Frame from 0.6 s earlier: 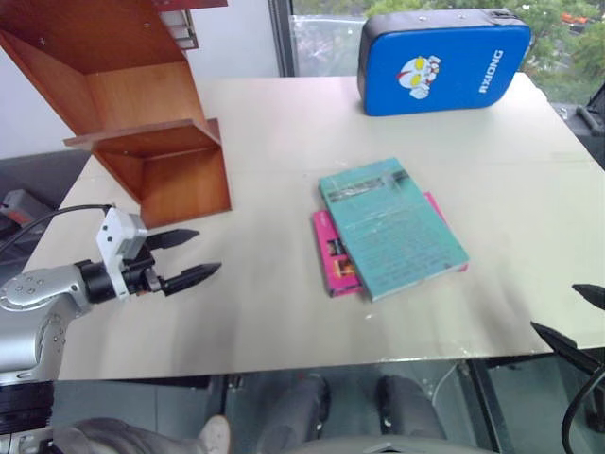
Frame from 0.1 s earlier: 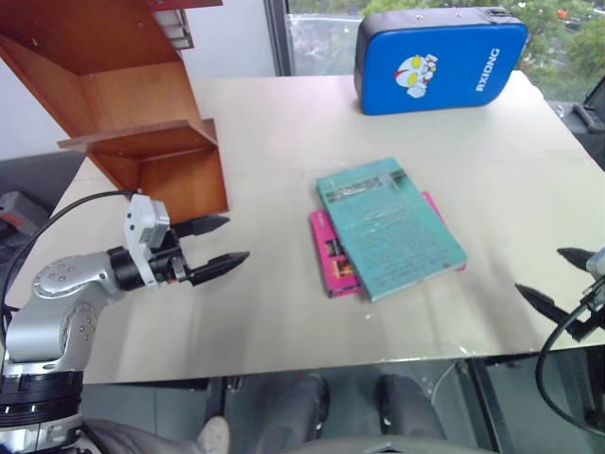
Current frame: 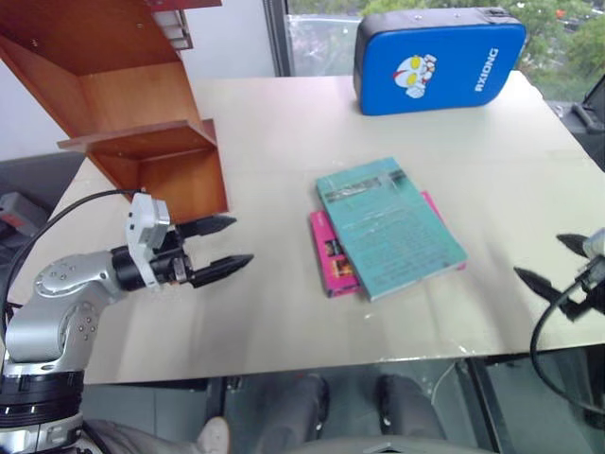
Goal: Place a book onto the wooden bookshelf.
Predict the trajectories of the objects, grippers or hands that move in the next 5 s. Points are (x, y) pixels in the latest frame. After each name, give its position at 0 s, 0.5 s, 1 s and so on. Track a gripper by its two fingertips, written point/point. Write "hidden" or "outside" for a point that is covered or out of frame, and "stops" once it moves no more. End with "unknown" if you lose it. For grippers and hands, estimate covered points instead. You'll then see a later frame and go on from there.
teal book: (388, 223) (368, 227) (348, 231) (342, 233) (308, 240) (299, 242) (299, 242) (295, 241) (288, 209) (307, 102) (228, 100)
pink book: (384, 241) (365, 245) (346, 250) stops
left gripper: (236, 219)/(254, 256) (240, 231)/(257, 269) (243, 242)/(259, 281) (239, 248)/(254, 286) (228, 257)/(242, 290) (233, 261)/(240, 276) (260, 250)/(253, 261) (279, 242)/(272, 252) (269, 218)/(264, 226) (293, 134)/(288, 144) (218, 112)/(214, 129)
right gripper: (556, 236)/(513, 268) (478, 225)/(458, 243) (401, 213)/(402, 218) (391, 214)/(393, 219) (357, 221)/(359, 226) (378, 230)/(371, 253) (411, 243)/(393, 298) (409, 242)/(389, 300) (407, 230)/(387, 286) (404, 206)/(383, 262) (389, 185)/(366, 242)

